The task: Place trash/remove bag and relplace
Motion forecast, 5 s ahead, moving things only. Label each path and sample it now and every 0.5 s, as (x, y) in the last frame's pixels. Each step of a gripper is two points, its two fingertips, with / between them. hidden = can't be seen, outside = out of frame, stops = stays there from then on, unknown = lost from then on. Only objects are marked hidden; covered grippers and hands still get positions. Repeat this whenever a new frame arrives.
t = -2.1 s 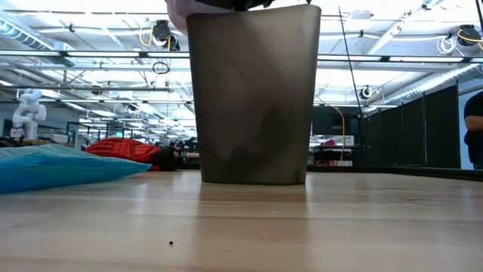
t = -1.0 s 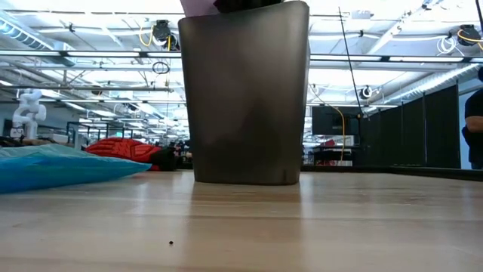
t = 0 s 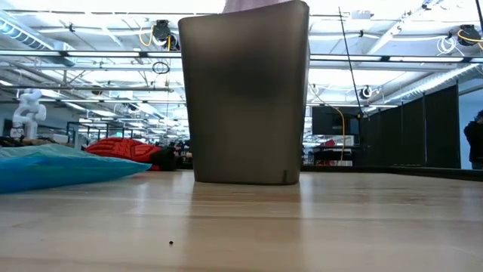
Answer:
pink trash bag with blue drawstring: (260, 26) (287, 15) (385, 14) (442, 79) (445, 118) (445, 109) (460, 117) (466, 104) (444, 116) (439, 128) (438, 131)
robot's left gripper: outside outside outside outside outside outside outside outside outside (97, 19)/(92, 9) (45, 115)/(33, 122)

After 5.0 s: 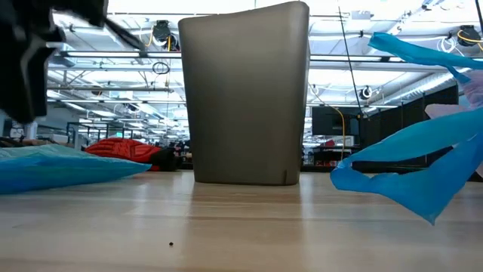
green trash bag: (57, 167) (57, 159) (56, 150) (69, 102) (83, 87) (95, 72) (95, 66) (90, 61) (124, 23) (166, 11) (213, 14)
robot's left gripper: (45, 115)/(33, 122) (69, 157)/(61, 172) (62, 111)/(61, 112) (88, 1)/(87, 1) outside outside outside outside outside outside outside

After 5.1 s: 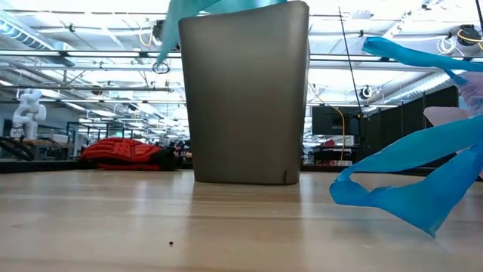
dark gray trash bin: (245, 93) (245, 93) (245, 93) (245, 93) (245, 93) (245, 93) (245, 93) (245, 93) (251, 97) (258, 100) (270, 101)
green trash bag: (223, 15) (255, 19) (255, 29) (270, 29) (269, 31) (269, 32) (267, 34) (262, 34) (265, 37) (271, 41) (280, 43)
robot's left gripper: outside outside outside outside outside outside (252, 24)/(252, 24) outside (284, 44)/(284, 44) (262, 18)/(262, 18) (269, 76)/(269, 76)

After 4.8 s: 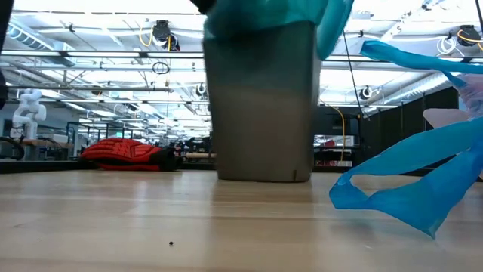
dark gray trash bin: (263, 102) (281, 100) (277, 99) (273, 98) stops
green trash bag: (275, 44) (287, 42) (284, 41) (281, 40) (285, 36) (287, 34) (283, 34) (283, 36) (293, 37) (291, 41) (289, 44)
robot's left gripper: (268, 52)/(268, 52) (274, 67)/(274, 67) (261, 14)/(261, 14) outside (238, 18)/(238, 18) (252, 4)/(252, 4) outside outside (274, 10)/(274, 10) (278, 51)/(278, 51) outside

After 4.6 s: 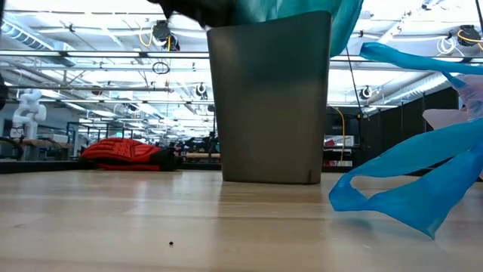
green trash bag: (290, 42) (288, 44) (287, 45) (285, 45) (283, 45) (280, 47) (281, 48) (285, 48) (286, 49) (283, 49) (280, 50)
robot's left gripper: (272, 40)/(272, 40) outside (278, 33)/(278, 33) (261, 33)/(261, 33) (247, 42)/(247, 42) (241, 36)/(241, 36) (205, 9)/(205, 9) (247, 18)/(247, 18) (279, 32)/(279, 32) (254, 37)/(254, 37) outside

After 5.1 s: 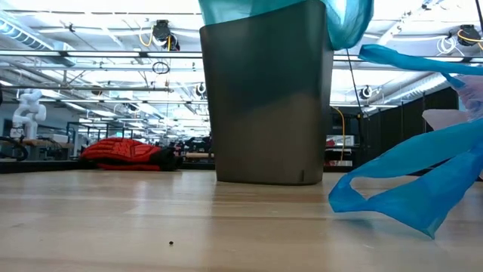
dark gray trash bin: (269, 94) (269, 94) (269, 94) (258, 94) (241, 95) (242, 93) (242, 99) stops
green trash bag: (279, 50) (276, 56) (272, 63) (258, 80) (243, 87) (244, 76) (244, 86) (248, 74) stops
robot's left gripper: outside (183, 16)/(183, 16) outside outside outside outside outside outside outside outside outside
robot's right gripper: (248, 6)/(248, 6) (259, 15)/(259, 15) (251, 73)/(251, 73) (233, 124)/(233, 124) (228, 112)/(228, 112) (219, 82)/(219, 82) (230, 121)/(230, 121) (226, 74)/(225, 76) (235, 69)/(232, 68) (231, 30)/(230, 30) outside

